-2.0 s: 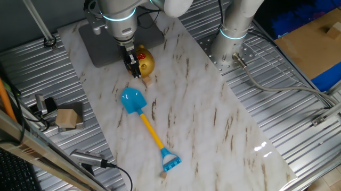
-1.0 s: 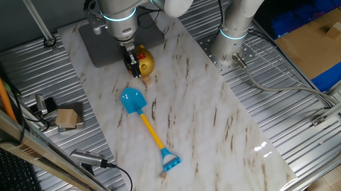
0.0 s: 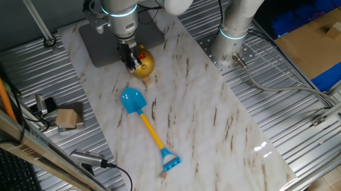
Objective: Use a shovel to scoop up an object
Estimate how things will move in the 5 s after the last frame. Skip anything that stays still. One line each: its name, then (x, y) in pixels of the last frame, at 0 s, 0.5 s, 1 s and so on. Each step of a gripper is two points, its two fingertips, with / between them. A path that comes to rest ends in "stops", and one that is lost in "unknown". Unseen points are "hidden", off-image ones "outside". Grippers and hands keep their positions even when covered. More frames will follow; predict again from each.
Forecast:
gripper: (132, 71)/(131, 70) (132, 70)/(132, 70) (131, 71)/(131, 71) (125, 74)/(125, 74) (117, 79)/(117, 79) (113, 86)/(113, 86) (117, 92)/(117, 92) (117, 93)/(117, 93) (117, 93)/(117, 93) (118, 95)/(118, 95) (120, 105)/(120, 105)

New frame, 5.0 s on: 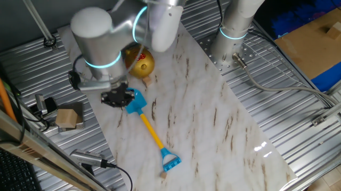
gripper: (122, 108)/(122, 108) (129, 117)/(126, 117) (137, 122)/(132, 123) (139, 124)/(134, 125) (136, 125)/(136, 125) (141, 128)/(137, 129) (145, 133)/(141, 134) (152, 133)/(146, 135) (154, 132)/(145, 135) stops

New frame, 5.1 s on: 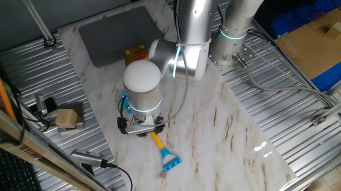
small wooden cube: (164, 175) (164, 175) (164, 175) (164, 175) (164, 175) (164, 175) (164, 175) (164, 175) (164, 175) (161, 178) (157, 182)
gripper: (155, 134)/(146, 136) (155, 134)/(146, 135) (155, 134)/(146, 135) (156, 133)/(147, 135) (157, 132)/(148, 135) (156, 132)/(148, 136) (159, 131)/(146, 136) (160, 131)/(147, 136) (160, 132)/(149, 136) (159, 133)/(151, 136) (156, 134)/(153, 135)

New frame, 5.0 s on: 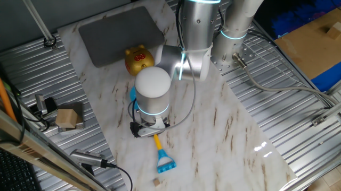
blue and yellow toy shovel: (152, 126) (152, 123) (151, 120) (152, 119) (152, 120) (151, 119) (151, 120) (152, 120) (158, 125) (166, 124) (172, 124)
gripper: (156, 134)/(153, 135) (156, 131)/(153, 132) (156, 129)/(152, 130) (156, 127)/(153, 128) (156, 127)/(153, 129) (156, 127)/(153, 129) (156, 127)/(153, 129) (156, 127)/(153, 129) (163, 132)/(160, 134) (172, 132)/(169, 134) (178, 132)/(175, 134)

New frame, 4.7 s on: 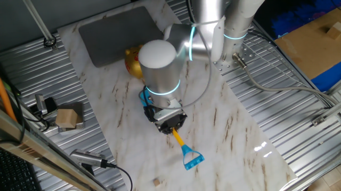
blue and yellow toy shovel: (170, 124) (173, 125) (173, 125) (173, 124) (178, 124) (184, 124) stops
gripper: (175, 131)/(172, 133) (179, 132)/(176, 133) (178, 132)/(175, 134) (178, 132)/(175, 134) (182, 133)/(179, 135) (190, 131)/(187, 133) stops

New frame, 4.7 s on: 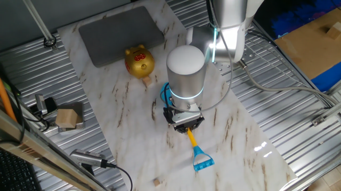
blue and yellow toy shovel: (186, 124) (186, 124) (186, 124) (186, 124) (185, 124) (182, 124) (180, 123) (178, 120) (176, 119) (174, 116) (174, 115)
gripper: (190, 131)/(187, 132) (190, 131)/(187, 132) (190, 131)/(187, 132) (190, 131)/(187, 132) (190, 131)/(187, 132) (188, 131)/(185, 133) (185, 129)/(182, 131) (183, 127)/(180, 128) (181, 125)/(178, 126) (180, 122)/(177, 123) (179, 121)/(176, 122)

